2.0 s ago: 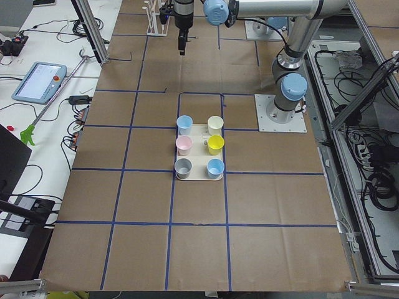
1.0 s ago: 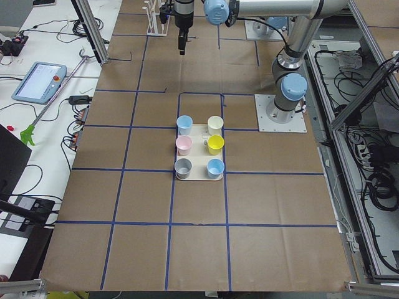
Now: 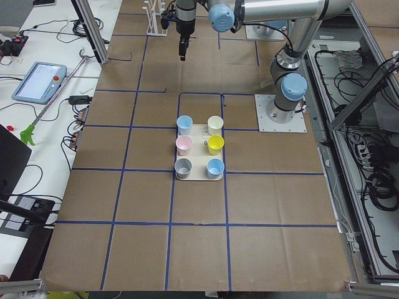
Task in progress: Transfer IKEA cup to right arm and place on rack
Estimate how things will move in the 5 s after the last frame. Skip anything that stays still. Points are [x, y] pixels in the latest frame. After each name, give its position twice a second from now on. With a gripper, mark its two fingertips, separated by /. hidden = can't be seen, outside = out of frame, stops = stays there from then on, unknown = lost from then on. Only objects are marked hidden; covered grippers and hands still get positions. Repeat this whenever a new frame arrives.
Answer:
light blue cup: [185, 125] [185, 125] [185, 125] [185, 125] [185, 125] [185, 125] [185, 125] [184, 125] [183, 119] [174, 100] [166, 81]
robot's left gripper: [183, 61]/[186, 48] [189, 90]/[191, 76] [189, 105]/[191, 90] [186, 113]/[187, 98] [185, 120]/[185, 106] [185, 124]/[185, 110] [185, 124]/[185, 112] [184, 119]/[184, 119] [184, 114]/[184, 113] [181, 93]/[181, 93] [171, 75]/[171, 75]
robot's right gripper: outside outside outside outside outside outside outside outside [175, 0]/outside outside/[175, 2] outside/[177, 6]

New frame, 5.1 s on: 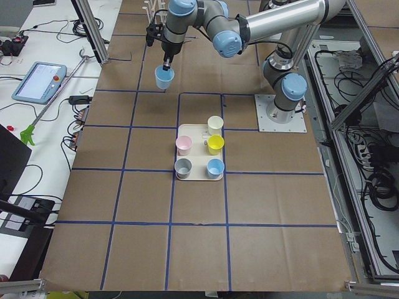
light blue cup: [164, 77] [161, 59] [158, 40] [159, 32] [162, 27] [164, 24] stops
robot's left gripper: [166, 71]/[166, 71] [153, 44]/[153, 44] [161, 33]/[161, 32] [169, 28]/[169, 28] [172, 23]/[172, 23] stops
robot's right gripper: outside/[177, 7] outside/[175, 7] outside/[173, 7] outside/[173, 10] outside/[173, 14] [166, 4]/[173, 18] [166, 11]/[174, 25] [164, 14]/[172, 29] [159, 16]/[168, 31] [157, 18]/[166, 33] [157, 20]/[165, 33]

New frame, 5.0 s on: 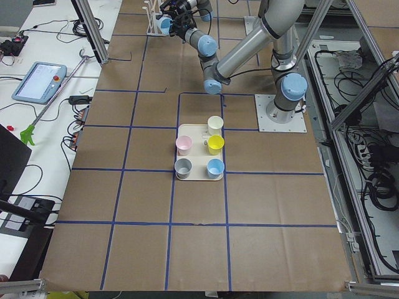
light blue cup: [165, 24] [165, 24] [165, 24] [165, 24] [155, 12] [146, 1] hidden [138, 1] [140, 3] [142, 6] [145, 10]
robot's left gripper: [171, 22]/[172, 22] [171, 22]/[172, 22] [167, 24]/[175, 19] [164, 26]/[178, 18] [156, 36]/[170, 26] [138, 49]/[149, 36] [131, 60]/[137, 46] [153, 66]/[156, 53] [174, 51]/[175, 38] [184, 51]/[184, 38] [196, 64]/[196, 50]
robot's right gripper: [157, 19]/[165, 33] [158, 22]/[164, 32] [158, 21]/[164, 32] [157, 20]/[163, 31] [147, 5]/[151, 14] outside outside outside [137, 3]/outside [139, 6]/[139, 0] [140, 7]/outside

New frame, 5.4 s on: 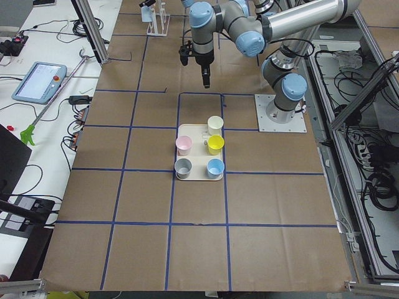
cream cup: [215, 125] [215, 125] [215, 125] [215, 125] [215, 126] [215, 126] [213, 126] [201, 113] [186, 94] [161, 69] [143, 52]
robot's left gripper: [207, 87]/[207, 72] [213, 106]/[213, 91] [215, 117]/[215, 102] [216, 124]/[216, 110] [216, 126]/[216, 114] [215, 123]/[215, 117] [213, 120]/[213, 119] [206, 108]/[206, 108] [187, 86]/[188, 86] [164, 61]/[164, 61] [147, 46]/[147, 45]
robot's right gripper: [140, 5]/outside outside outside outside/[156, 4] outside/[159, 7] stops

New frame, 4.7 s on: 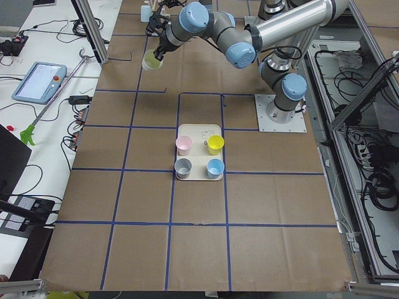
cream cup: [152, 60] [138, 47] [142, 38] [148, 34] [154, 32] [160, 31] stops
robot's left gripper: [156, 54]/[156, 54] [145, 43]/[145, 42] [147, 34]/[148, 34] [163, 33]/[163, 32] [167, 32]/[168, 32] stops
robot's right gripper: outside/[159, 4] outside/[159, 5] outside/[158, 12] [153, 2]/[159, 17] [153, 7]/[159, 21] [153, 11]/[160, 26] [153, 19]/[161, 33] [153, 19]/[161, 34] [153, 20]/[161, 35] [152, 23]/[161, 38] [153, 24]/[161, 39]

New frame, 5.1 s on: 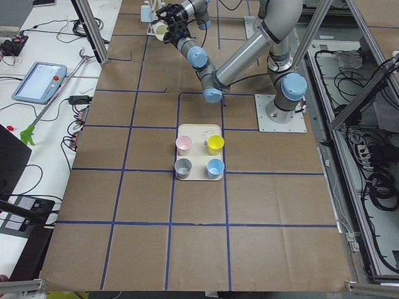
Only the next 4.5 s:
robot's left gripper: [168, 29]/[169, 29] [168, 29]/[169, 29] [167, 29]/[169, 28] [161, 32]/[175, 25] [157, 38]/[172, 30] [143, 34]/[159, 25] [119, 29]/[132, 16] [132, 47]/[137, 32] [164, 55]/[165, 41] [177, 54]/[176, 40]
robot's right gripper: [153, 25]/[161, 39] [153, 27]/[160, 39] [154, 27]/[160, 38] [153, 27]/[160, 38] [151, 23]/[157, 35] [142, 9]/[147, 20] outside/[141, 4] outside outside outside

